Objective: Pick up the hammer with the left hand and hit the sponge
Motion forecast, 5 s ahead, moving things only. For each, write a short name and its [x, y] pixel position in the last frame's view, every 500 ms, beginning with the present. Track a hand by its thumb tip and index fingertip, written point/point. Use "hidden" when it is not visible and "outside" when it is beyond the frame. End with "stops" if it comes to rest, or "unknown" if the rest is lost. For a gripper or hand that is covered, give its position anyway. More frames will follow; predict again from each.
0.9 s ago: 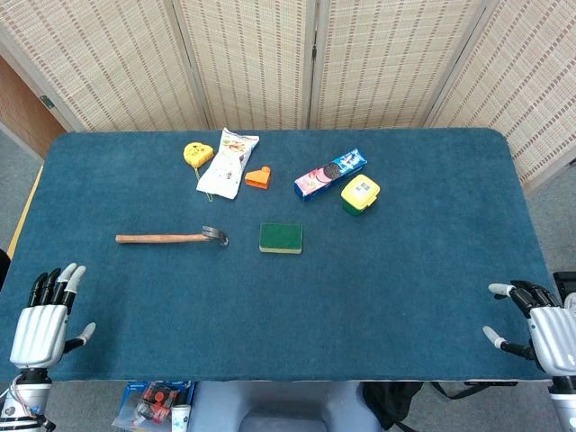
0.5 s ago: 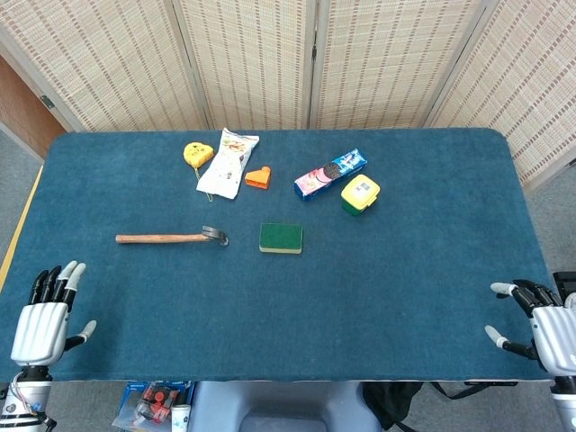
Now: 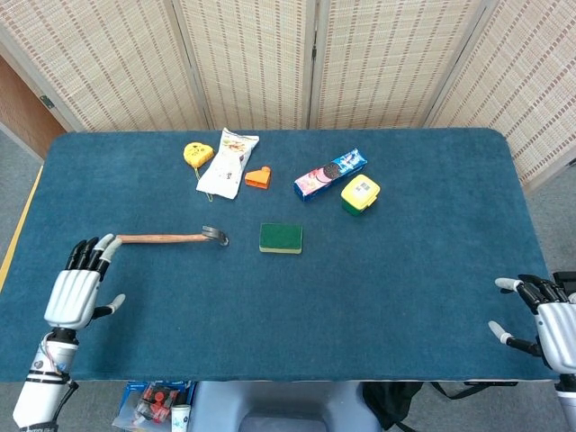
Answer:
wooden-handled hammer: [175, 238] [175, 238] [175, 238] [175, 238] [175, 238] [174, 238] [174, 239] [180, 241] [197, 242] [221, 245] [227, 239]
left robot hand: [123, 296]/[120, 239] [157, 268]/[165, 223] [174, 256]/[185, 221] [178, 253]/[187, 225] [182, 250]/[190, 226] [186, 247]/[192, 226] [187, 244]/[192, 227] [198, 244]/[201, 228] [217, 244]/[221, 230] [241, 248]/[246, 236] [246, 241]/[251, 230]
right robot hand: [490, 323]/[496, 282] [493, 325]/[499, 284] [497, 326]/[503, 285] [500, 327]/[507, 286] [503, 328]/[510, 287] [504, 328]/[512, 287] [505, 328]/[513, 288] stops

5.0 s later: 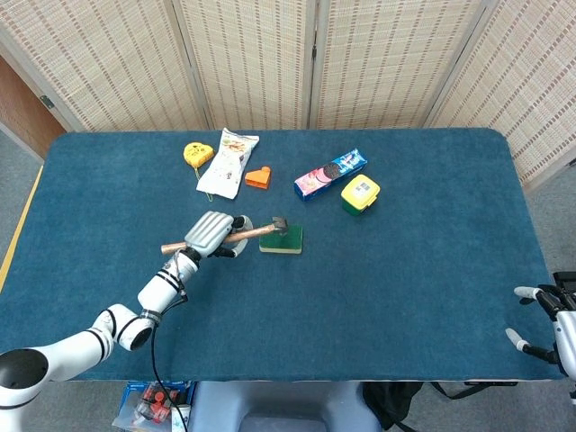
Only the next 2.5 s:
wooden-handled hammer: [227, 238] [221, 240] [221, 242] [219, 239] [195, 234] [190, 240]
left robot hand: [246, 240]/[250, 229] [241, 242]/[245, 231] [241, 244]/[246, 233] [239, 240]/[244, 230] [215, 234]/[219, 222] [205, 240]/[211, 210]

